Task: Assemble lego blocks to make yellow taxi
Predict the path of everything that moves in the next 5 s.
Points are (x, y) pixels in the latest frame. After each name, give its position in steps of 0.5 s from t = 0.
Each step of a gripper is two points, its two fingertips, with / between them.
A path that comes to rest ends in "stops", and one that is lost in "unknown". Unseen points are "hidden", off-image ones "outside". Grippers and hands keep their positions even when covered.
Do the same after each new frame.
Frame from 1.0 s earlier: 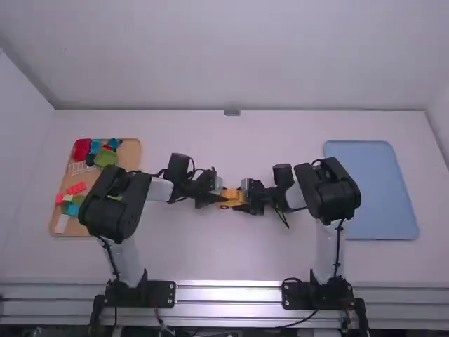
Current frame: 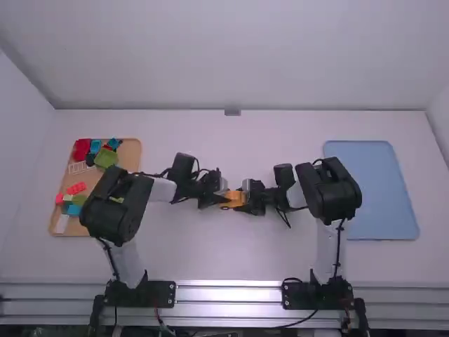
yellow lego taxi: (233, 199) (234, 199) (235, 199) (235, 199) (234, 199) (232, 199) (233, 189) (283, 164) (356, 164) (375, 186) hidden
robot's left gripper: (230, 193)/(230, 200) (232, 194)/(232, 201) (232, 195)/(233, 202) (234, 193)/(234, 200) (237, 194)/(237, 203) (226, 185)/(227, 206) (205, 160)/(211, 187) (163, 150)/(186, 159) (144, 149)/(171, 149) (142, 155)/(169, 153) (150, 144)/(180, 147)
robot's right gripper: (234, 207)/(235, 192) (235, 206)/(236, 192) (235, 206)/(236, 192) (237, 206)/(237, 191) (235, 207)/(235, 192) (233, 207)/(234, 193) (232, 202)/(233, 188) (269, 167)/(279, 157) (363, 168)/(383, 170) (365, 186)/(388, 193) (353, 174)/(385, 182)

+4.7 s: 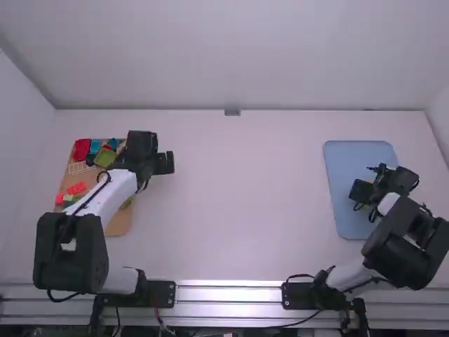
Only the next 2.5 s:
robot's left gripper: (144, 161)/(171, 160) (153, 138)/(184, 144) (130, 137)/(166, 142) (116, 144)/(143, 144) (119, 157)/(133, 158) (132, 179)/(135, 179)
robot's right gripper: (355, 187)/(384, 195) (342, 160)/(377, 164) (309, 148)/(344, 142) (322, 149)/(349, 149) (327, 170)/(340, 170) (324, 187)/(327, 188)

